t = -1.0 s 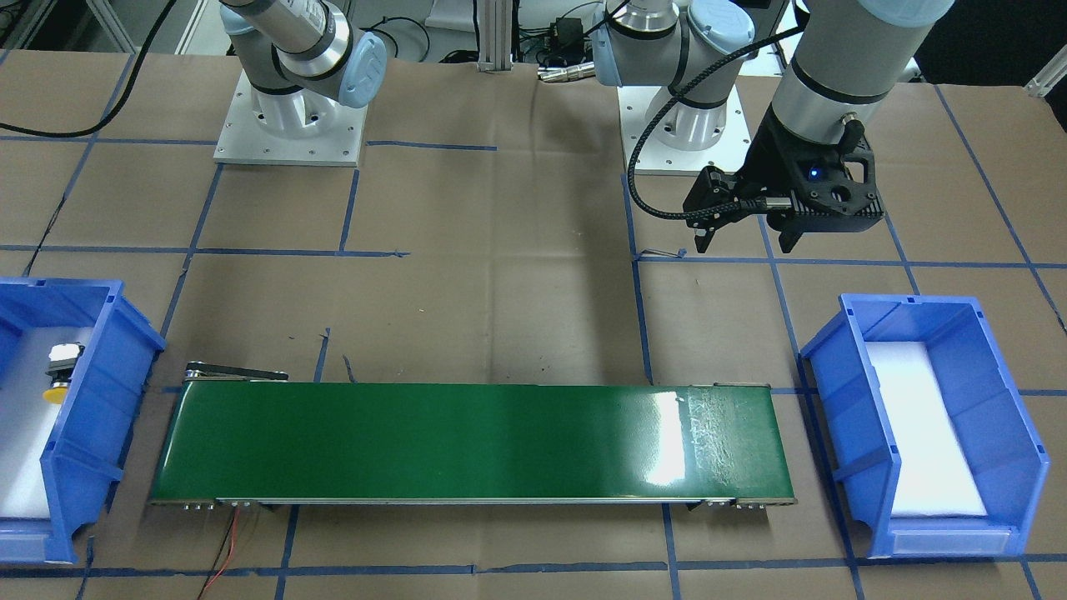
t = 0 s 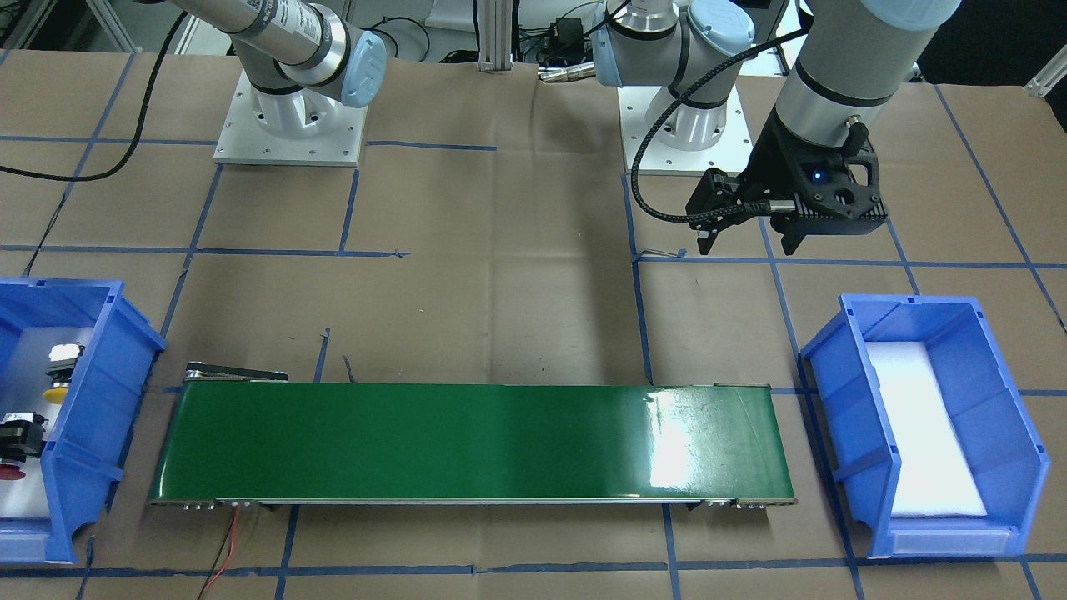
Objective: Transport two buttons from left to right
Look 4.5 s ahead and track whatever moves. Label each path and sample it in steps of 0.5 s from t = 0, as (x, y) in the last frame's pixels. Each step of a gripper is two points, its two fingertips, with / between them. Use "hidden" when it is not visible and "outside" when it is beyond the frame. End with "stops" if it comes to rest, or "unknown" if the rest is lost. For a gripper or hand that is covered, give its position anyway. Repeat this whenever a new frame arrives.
robot's right gripper: (41, 451)/(9, 453) (54, 455)/outside (15, 443)/outside (26, 367)/outside (196, 259)/(106, 250) (295, 213)/(211, 205) (319, 209)/(234, 204) stops

